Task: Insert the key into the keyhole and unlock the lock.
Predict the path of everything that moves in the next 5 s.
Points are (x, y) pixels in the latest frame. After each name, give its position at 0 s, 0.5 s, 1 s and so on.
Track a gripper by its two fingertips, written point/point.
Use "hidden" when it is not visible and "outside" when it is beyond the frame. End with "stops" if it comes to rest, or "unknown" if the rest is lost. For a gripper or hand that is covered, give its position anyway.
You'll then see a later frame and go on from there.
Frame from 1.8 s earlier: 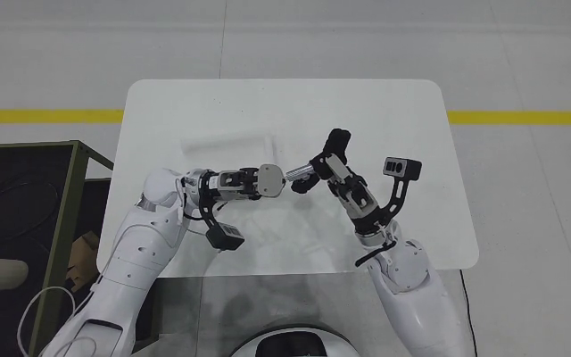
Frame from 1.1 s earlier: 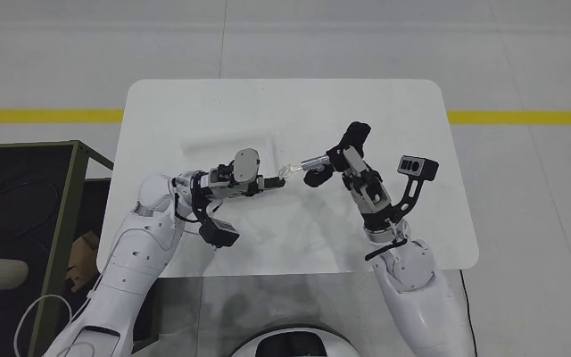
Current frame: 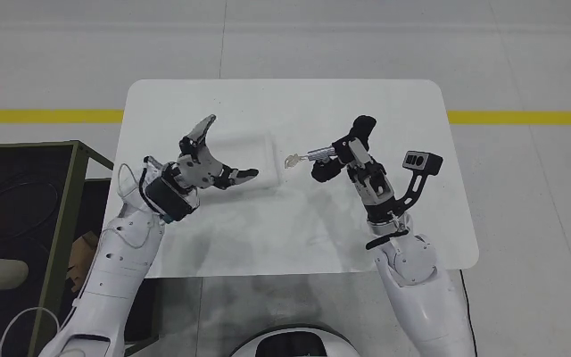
black fabric-covered chain lock: (343, 149) (343, 150) (343, 151) (339, 154) (334, 156) (331, 159) (329, 161) (330, 161) (327, 160) (328, 160) (332, 158)
silver key: (295, 160) (295, 160) (296, 158) (293, 159) (290, 162) (287, 165) (287, 170) (288, 174) (288, 176) (289, 178) (291, 169)
robot's left gripper: (207, 117)/(259, 177) (191, 89)/(235, 145) (223, 104)/(231, 124) (271, 160)/(253, 157) (281, 161)/(277, 158) (279, 160)/(279, 159) (282, 163)/(282, 163) (289, 168)/(289, 168) (291, 168)/(291, 168) (297, 175)/(298, 176) (263, 137)/(271, 148)
robot's right gripper: (349, 140)/(348, 140) (349, 140)/(348, 140) (353, 139)/(352, 139) (346, 141)/(346, 141) (341, 146)/(340, 146) (336, 149)/(336, 149) (334, 150)/(333, 150) (334, 149)/(333, 149) (331, 149)/(331, 149) (330, 147)/(329, 147) (339, 145)/(338, 145)

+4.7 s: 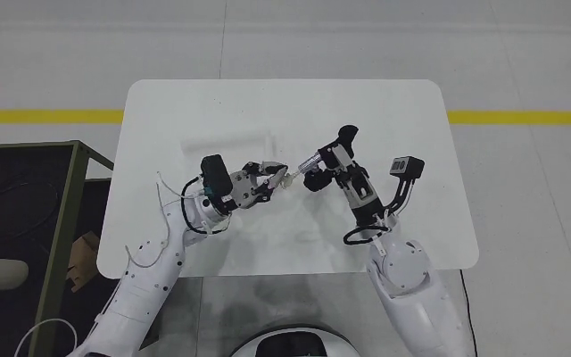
black fabric-covered chain lock: (330, 160) (333, 157) (331, 156) (326, 157) (323, 158) (320, 159) (323, 159) (322, 169) (321, 177) (317, 179) (313, 177)
silver key: (290, 178) (291, 163) (288, 157) (283, 160) (281, 165) (278, 169) (282, 170) (288, 174) (296, 179) (294, 190) (288, 195)
robot's left gripper: (287, 165)/(288, 166) (269, 138)/(270, 140) (271, 160)/(263, 156) (277, 168)/(265, 164) (275, 166)/(264, 163) (275, 169)/(274, 169) (285, 171)/(285, 172) (294, 177)/(294, 177) (243, 130)/(262, 153) (196, 125)/(230, 157) (196, 125)/(230, 157)
robot's right gripper: (333, 146)/(333, 146) (339, 145)/(339, 145) (337, 144)/(337, 145) (329, 148)/(328, 148) (321, 150)/(321, 150) (325, 147)/(325, 147) (328, 148)/(327, 148) (334, 146)/(334, 146) (337, 149)/(337, 150) (317, 161)/(333, 163) (327, 149)/(358, 154)

